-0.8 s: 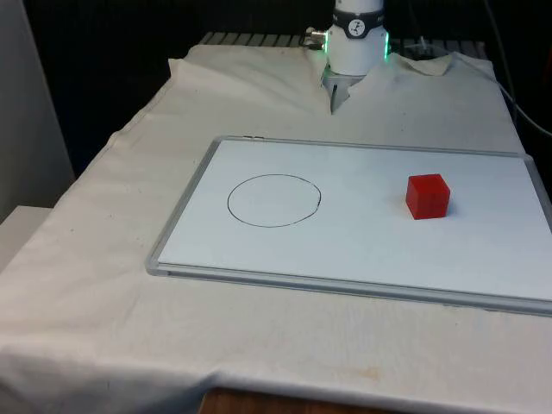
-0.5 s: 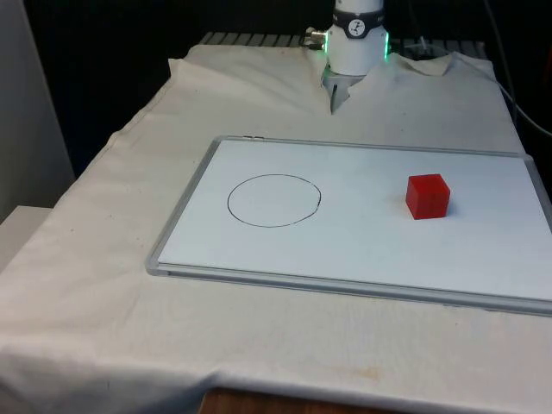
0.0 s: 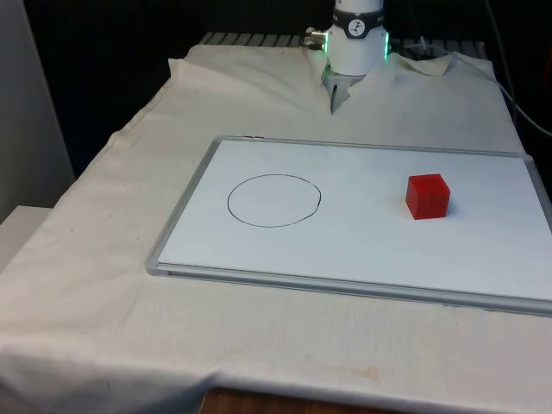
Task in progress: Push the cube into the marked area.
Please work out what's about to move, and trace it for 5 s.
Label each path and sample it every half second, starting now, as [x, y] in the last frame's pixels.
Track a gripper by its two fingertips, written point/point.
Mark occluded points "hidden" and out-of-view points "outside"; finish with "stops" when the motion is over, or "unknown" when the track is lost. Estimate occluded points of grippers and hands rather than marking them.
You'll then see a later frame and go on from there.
red cube: [428, 197] [428, 197] [428, 197] [428, 197] [428, 197] [428, 197] [428, 197] [428, 197] [425, 197] [407, 195] [383, 194]
robot gripper: outside outside outside [505, 62]/[508, 62] [535, 102]/[539, 102] [531, 142]/[535, 142] [515, 170]/[519, 170] [489, 199]/[493, 199] [460, 211]/[464, 212] [433, 204]/[438, 205] [405, 200]/[409, 201]

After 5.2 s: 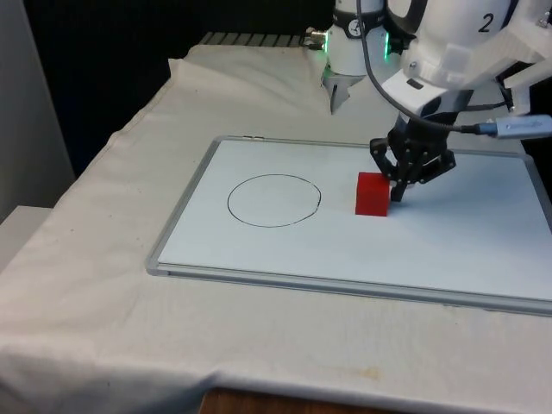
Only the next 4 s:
red cube: [373, 194] [342, 191] [313, 190] [285, 189] [273, 189] stops
robot gripper: [393, 200]/[398, 201] [360, 195]/[364, 196] [331, 189]/[335, 190] [303, 183]/[306, 185] [300, 181]/[304, 183] [314, 180]/[318, 182] [328, 183]/[331, 185] [340, 187]/[344, 189] [350, 191]/[354, 192]

